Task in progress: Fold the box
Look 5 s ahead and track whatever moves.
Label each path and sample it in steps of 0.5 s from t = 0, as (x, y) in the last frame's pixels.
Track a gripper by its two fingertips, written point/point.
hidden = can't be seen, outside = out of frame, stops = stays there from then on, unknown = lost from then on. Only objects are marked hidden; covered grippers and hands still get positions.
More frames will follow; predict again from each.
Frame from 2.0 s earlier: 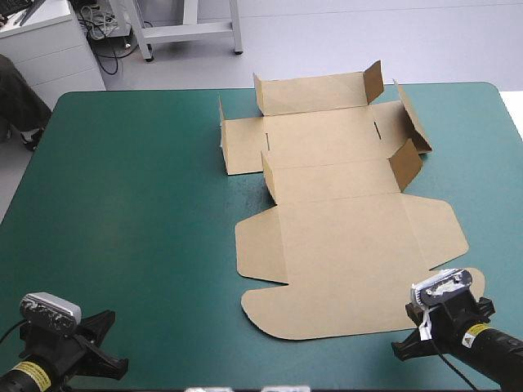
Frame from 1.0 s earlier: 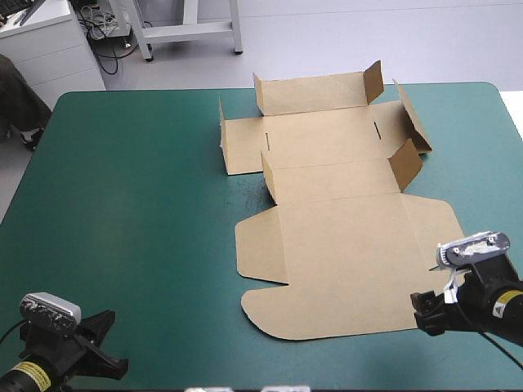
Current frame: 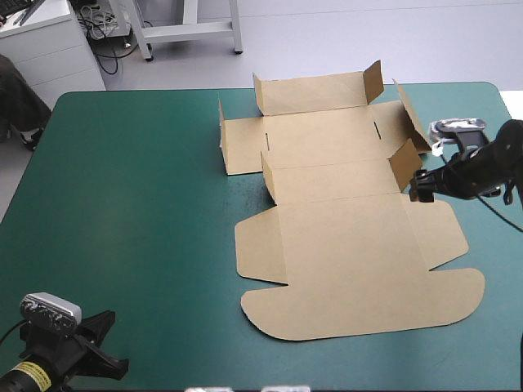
brown cardboard box: (346, 209) (346, 209) (346, 209) (346, 209) (346, 209) (346, 209) (338, 210) (330, 211) (317, 215) (293, 226) (282, 235)
right gripper: (425, 200)/(422, 171) (412, 185)/(412, 158) (398, 171)/(402, 145) (390, 161)/(395, 139) (390, 160)/(395, 145) (391, 158)/(395, 150) (373, 150)/(377, 144) (355, 142)/(358, 137) (330, 138)/(332, 134) (290, 144)/(290, 140) (269, 152)/(269, 148)

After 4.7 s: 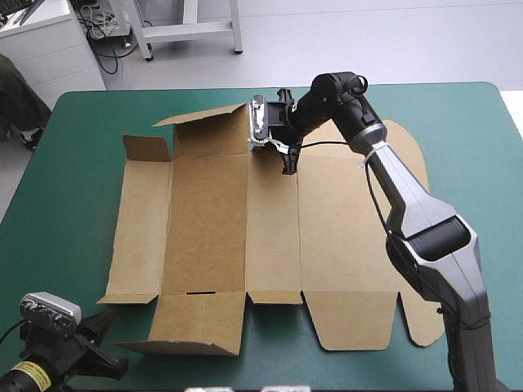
brown cardboard box: (282, 231) (282, 240) (282, 245) stops
left gripper: (108, 311)/(114, 314) (108, 311)/(114, 314) (108, 311)/(114, 314) (108, 311)/(114, 314) (108, 311)/(114, 314) (108, 311)/(114, 314) (101, 311)/(106, 314) (117, 261)/(121, 264) (144, 222)/(153, 229) (105, 206)/(107, 217) (87, 209)/(70, 222)
right gripper: (270, 147)/(270, 143) (268, 157)/(268, 153) (276, 156)/(276, 144) (299, 137)/(299, 105) (372, 147)/(373, 112) (408, 204)/(421, 168) (411, 289)/(430, 256) (415, 314)/(433, 284) (417, 318)/(435, 287) stops

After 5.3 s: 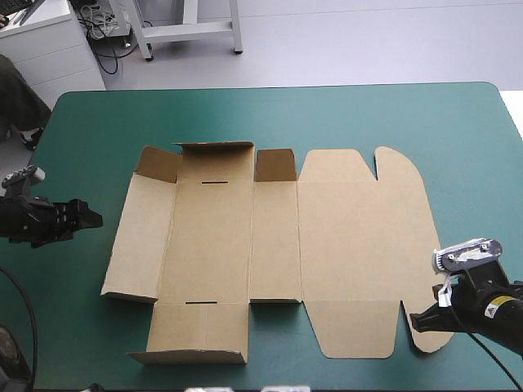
brown cardboard box: (282, 245) (282, 245) (282, 245) (283, 244) (284, 244) (288, 239) (294, 228) (304, 219) (298, 239) (290, 248) (276, 261)
left gripper: (101, 220)/(69, 236) (133, 247)/(107, 259) (150, 253)/(124, 261) (150, 257)/(139, 261) (150, 258)/(146, 260) (156, 238)/(152, 239) (162, 198)/(158, 199) (177, 161)/(174, 159) (235, 154)/(234, 150) (242, 161)/(242, 158) (237, 163)/(237, 159)
right gripper: (418, 318)/(436, 287) (418, 318)/(436, 287) (418, 318)/(436, 287) (418, 318)/(436, 287) (418, 318)/(436, 287) (418, 318)/(436, 287) (418, 318)/(436, 287) (423, 309)/(442, 276) (427, 309)/(447, 277) stops

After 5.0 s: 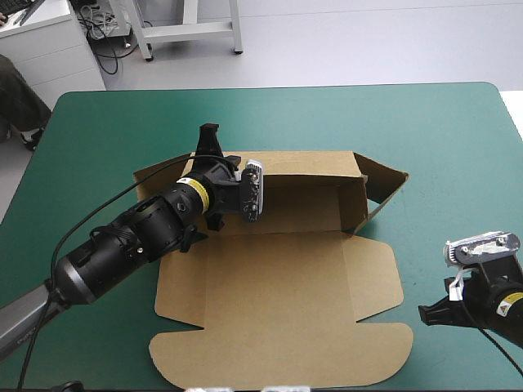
right gripper: (427, 310)/(447, 280) (427, 308)/(447, 279) (428, 298)/(447, 269) (431, 219)/(435, 214) (406, 169)/(407, 146) (383, 136)/(382, 107) (377, 149)/(376, 122) (378, 182)/(373, 155) (376, 212)/(366, 183) (363, 213)/(353, 186) (346, 210)/(337, 187)

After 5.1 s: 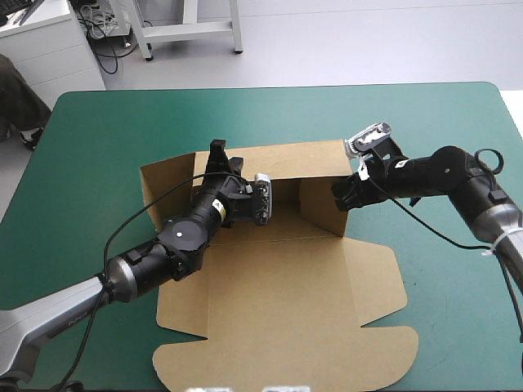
brown cardboard box: (277, 262) (291, 262) (311, 260) (315, 256) (315, 256) (315, 256) (315, 256) (314, 259) (312, 264) (311, 263) (309, 255)
left gripper: (238, 163)/(238, 158) (253, 171)/(257, 151) (266, 180)/(272, 143) (261, 183)/(267, 150) (242, 188)/(255, 166) (167, 144)/(192, 171) (94, 125)/(105, 132) (97, 168)/(103, 172) (97, 190)/(101, 193) (96, 185)/(100, 189) (95, 185)/(99, 188)
right gripper: (343, 209)/(335, 187) (346, 200)/(349, 183) (355, 187)/(364, 179) (360, 181)/(366, 177) (360, 181)/(366, 177) (360, 181)/(366, 177) (360, 181)/(366, 177) (360, 181)/(367, 177) (361, 178)/(368, 175) (357, 177)/(363, 175) (353, 175)/(360, 174)

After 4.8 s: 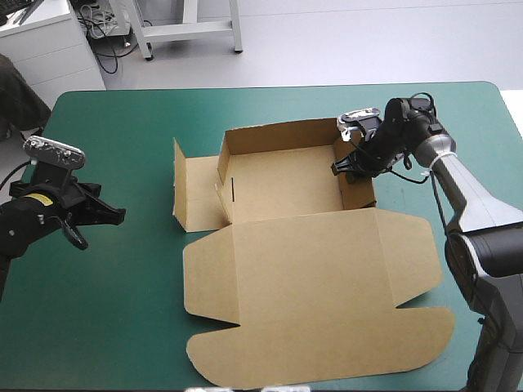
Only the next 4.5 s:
brown cardboard box: (310, 257) (309, 253) (308, 251) (308, 251) (308, 249) (323, 243) (351, 212) (361, 201) (351, 215) (342, 230)
left gripper: (96, 185)/(100, 189) (95, 184)/(99, 188) (95, 185)/(99, 188) (96, 185)/(100, 189) (96, 185)/(100, 189) (95, 186)/(99, 189) (85, 187)/(89, 190) (101, 189)/(104, 192) (138, 190)/(139, 194) (175, 192)/(175, 196)
right gripper: (350, 180)/(356, 179) (357, 168)/(365, 167) (358, 165)/(367, 163) (345, 175)/(370, 170) (349, 176)/(362, 173) (361, 165)/(368, 163) (412, 133)/(419, 131) (441, 120)/(448, 118) (433, 132)/(440, 130) (425, 144)/(433, 141)

